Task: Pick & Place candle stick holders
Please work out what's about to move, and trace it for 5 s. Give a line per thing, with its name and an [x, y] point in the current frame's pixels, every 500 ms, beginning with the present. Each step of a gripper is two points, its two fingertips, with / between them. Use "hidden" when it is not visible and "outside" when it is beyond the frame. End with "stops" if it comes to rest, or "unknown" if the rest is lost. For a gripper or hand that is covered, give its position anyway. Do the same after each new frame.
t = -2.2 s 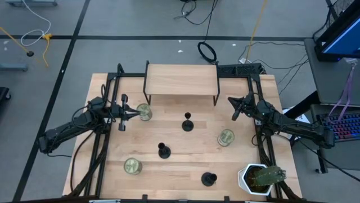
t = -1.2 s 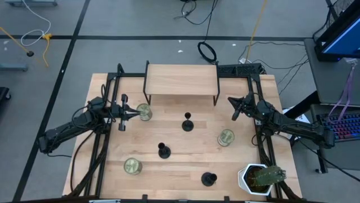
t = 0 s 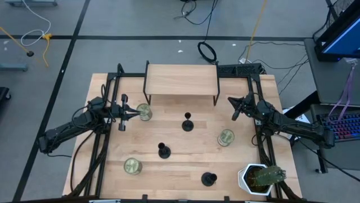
robot's left gripper: [140, 113]/[140, 114] [140, 113]/[140, 114] [140, 113]/[140, 114] [140, 113]/[140, 114] [140, 112]/[140, 113] [140, 111]/[140, 113] [139, 112]/[138, 114] [141, 120]/[140, 126] [153, 134]/[150, 140] [164, 144]/[163, 149] [167, 146]/[165, 152]

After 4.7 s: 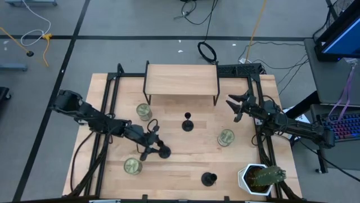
black candlestick holder: [164, 151] [164, 151] [177, 136] [166, 93] [158, 67] [155, 63] stops
robot's left gripper: [166, 148]/[164, 153] [166, 148]/[165, 151] [178, 133]/[178, 133] [165, 80]/[165, 80] [155, 57]/[155, 58] [155, 56]/[155, 57] [154, 58]/[156, 60] [147, 61]/[150, 65] [144, 64]/[148, 70] [146, 71]/[149, 77] [149, 76]/[151, 82]
robot's right gripper: [227, 101]/[229, 96] [227, 100]/[229, 96] [227, 99]/[229, 95] [227, 100]/[228, 96] [226, 101]/[228, 97] [225, 102]/[227, 98] [223, 108]/[224, 102] [218, 116]/[218, 109] [202, 120]/[202, 113] [187, 123]/[188, 116] [184, 118]/[184, 117]

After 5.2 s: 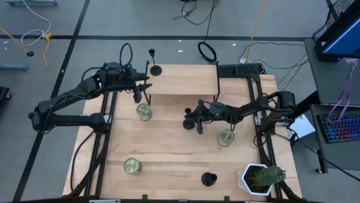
black candlestick holder: [188, 120] [194, 97] [199, 75] [205, 61] [209, 65] stops
robot's right gripper: [184, 116]/[184, 116] [192, 103]/[192, 102] [199, 62]/[199, 62] [203, 55]/[203, 55] [206, 58]/[206, 58] [206, 63]/[208, 60] [212, 74]/[216, 69] [214, 106]/[216, 100] [223, 156]/[219, 150] [220, 174]/[214, 169] [215, 182]/[209, 176]

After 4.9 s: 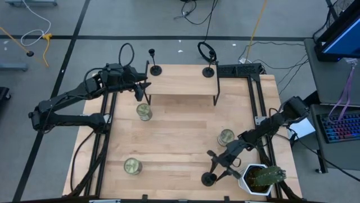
black candlestick holder: [209, 179] [209, 179] [208, 176] [200, 158] [190, 120] [181, 81] [178, 65] stops
robot's left gripper: [148, 78]/[151, 83] [148, 78]/[151, 83] [148, 78]/[151, 83] [149, 74]/[152, 79] [151, 78]/[154, 83] [151, 78]/[154, 84] [151, 78]/[154, 84] [151, 78]/[154, 84] [144, 97]/[145, 102] [141, 111]/[142, 117] [142, 113]/[142, 119]
robot's right gripper: [215, 182]/[209, 177] [212, 181]/[208, 179] [209, 181]/[206, 178] [197, 152]/[197, 152] [184, 77]/[184, 76] [178, 61]/[178, 61] [181, 59]/[181, 58] [181, 61]/[183, 59] [182, 73]/[185, 69] [192, 94]/[194, 90] [203, 106]/[205, 102]

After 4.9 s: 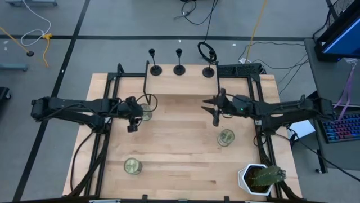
green glass candle holder: [144, 112] [149, 111] [159, 103] [161, 88] [156, 81] stops
green glass candle holder: [133, 166] [133, 166] [133, 166] [133, 166] [133, 166] [133, 166] [133, 166] [133, 166] [133, 166] [134, 163] [136, 158]
robot's left gripper: [142, 112]/[142, 119] [142, 116]/[142, 116] [159, 111]/[159, 111] [163, 85]/[163, 85] [156, 82]/[156, 82] [157, 80]/[158, 82] [160, 79]/[162, 82] [154, 111]/[154, 115] [138, 144]/[138, 148] [130, 159]/[131, 162] [140, 154]/[140, 154]
robot's right gripper: [202, 106]/[203, 101] [206, 108]/[207, 103] [206, 106]/[207, 101] [206, 106]/[207, 102] [206, 108]/[207, 104] [206, 108]/[207, 103] [206, 108]/[207, 103] [206, 108]/[207, 104] [206, 111]/[208, 105] stops

